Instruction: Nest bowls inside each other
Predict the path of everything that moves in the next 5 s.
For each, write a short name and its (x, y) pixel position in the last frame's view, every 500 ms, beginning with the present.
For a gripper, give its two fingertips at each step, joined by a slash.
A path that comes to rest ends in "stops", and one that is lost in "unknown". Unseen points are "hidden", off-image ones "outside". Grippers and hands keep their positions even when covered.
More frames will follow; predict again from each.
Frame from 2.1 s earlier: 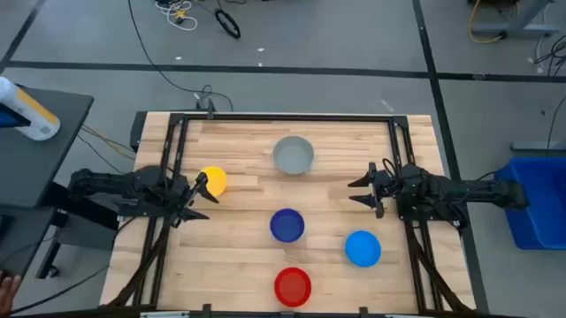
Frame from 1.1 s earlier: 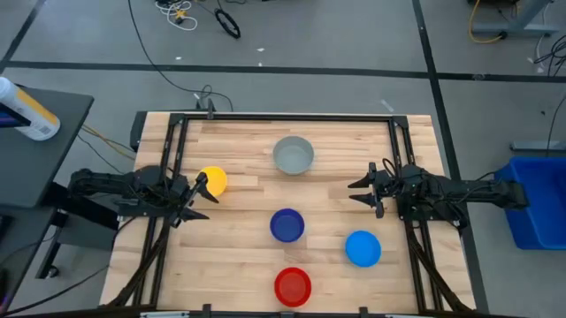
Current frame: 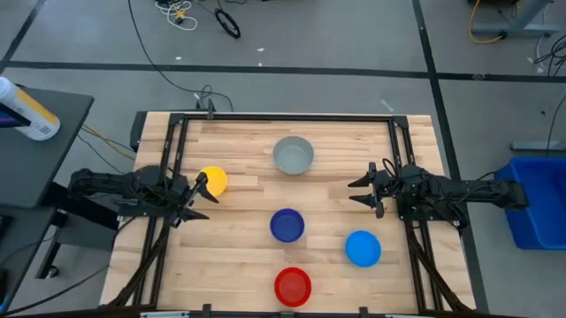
robot's left gripper: (218, 203)/(209, 218) (220, 198)/(211, 214) (221, 190)/(214, 206) (221, 174)/(220, 190) stops
robot's right gripper: (349, 197)/(348, 186) (349, 197)/(348, 187) (349, 194)/(348, 184) (348, 181)/(349, 174) (347, 208)/(346, 201) (355, 226)/(354, 218) (362, 239)/(362, 231) (365, 232)/(367, 223) (363, 233)/(365, 225) (363, 236)/(365, 227) (363, 234)/(363, 234)

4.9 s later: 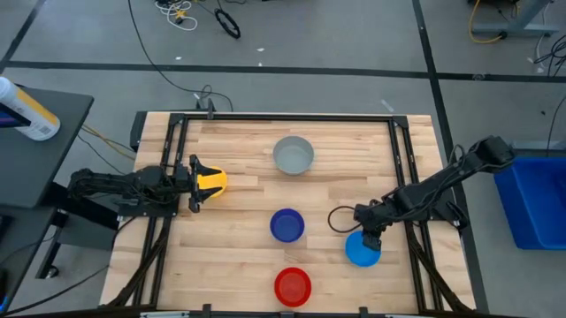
light blue bowl: (363, 249) (343, 236) (315, 177) (299, 149) (286, 148) (294, 148) (294, 152) stops
robot's right gripper: (363, 235)/(364, 233) (344, 218)/(344, 218) (323, 162)/(324, 162) (307, 135)/(307, 135) (296, 136)/(296, 136) (303, 138)/(303, 138) (302, 141)/(302, 141) (302, 143)/(302, 143) (301, 144)/(301, 144) (300, 149)/(302, 146) (295, 146)/(299, 138)

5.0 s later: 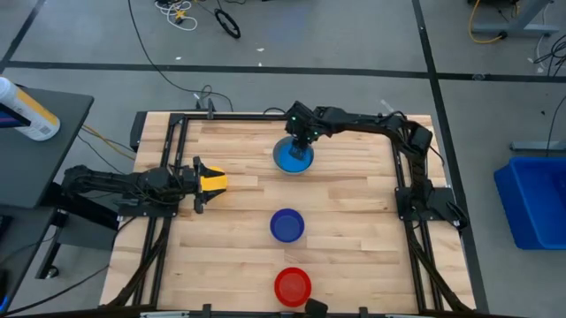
yellow bowl: (211, 181) (211, 181) (211, 181) (211, 181) (211, 181) (211, 181) (211, 181) (211, 181) (211, 180) (217, 173) (240, 161)
robot's left gripper: (225, 174)/(226, 190) (225, 174)/(226, 189) (226, 174)/(228, 190) (227, 175)/(230, 189) (223, 177)/(229, 189) (220, 184)/(227, 195) (221, 183)/(228, 194) (220, 181)/(228, 192) (223, 182)/(228, 189) (225, 185)/(225, 185) (243, 171)/(243, 171)
robot's right gripper: (295, 146)/(299, 138) (278, 174)/(280, 164) (265, 186)/(266, 176) (288, 178)/(291, 166) (325, 183)/(329, 173) (330, 190)/(334, 179) (344, 195)/(348, 184) (361, 196)/(362, 187) stops

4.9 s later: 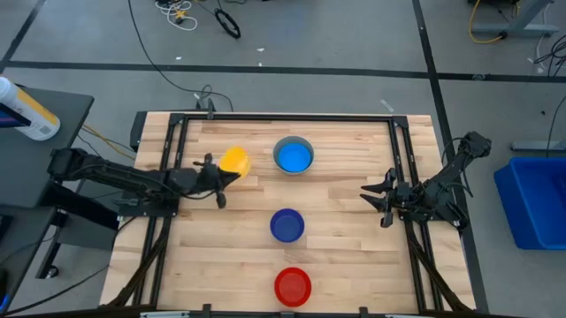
yellow bowl: (234, 163) (263, 151) (280, 148) (289, 152) (293, 155) (293, 156) (292, 150) stops
robot's left gripper: (241, 174)/(241, 175) (256, 161)/(256, 161) (292, 158)/(292, 158) (296, 165)/(296, 165) (295, 165)/(295, 165) (296, 163)/(296, 168) (291, 154)/(295, 164) (300, 156)/(302, 167) (298, 197)/(296, 209) (290, 206)/(289, 218) (287, 203)/(287, 214)

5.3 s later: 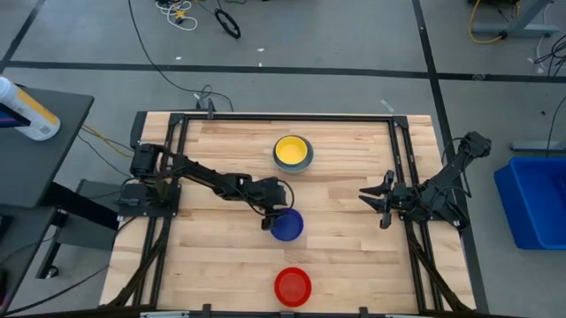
dark blue bowl: (286, 224) (291, 219) (294, 190) (295, 155) (292, 148) (290, 146) (289, 148) stops
robot's left gripper: (287, 205)/(286, 213) (293, 203)/(293, 203) (307, 170)/(307, 170) (297, 140)/(297, 140) (291, 132)/(291, 132) (287, 132)/(287, 133) (286, 135)/(286, 135) (285, 136)/(286, 139) (284, 125)/(289, 133) (279, 128)/(285, 135) (281, 116)/(287, 123)

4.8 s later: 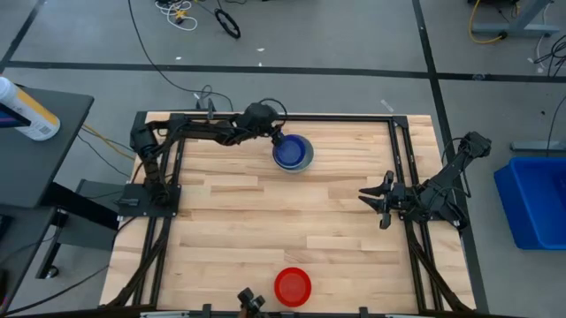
robot's left gripper: (277, 118)/(284, 125) (287, 123)/(291, 128) (295, 131)/(295, 131) (294, 136)/(294, 136) (303, 155)/(303, 157) (291, 214)/(290, 222) (291, 238)/(289, 252) (291, 257)/(288, 271) stops
robot's right gripper: (358, 197)/(359, 190) (358, 197)/(359, 190) (358, 197)/(359, 190) (359, 196)/(359, 190) (358, 197)/(359, 191) (358, 202)/(358, 195) (358, 204)/(358, 196) stops

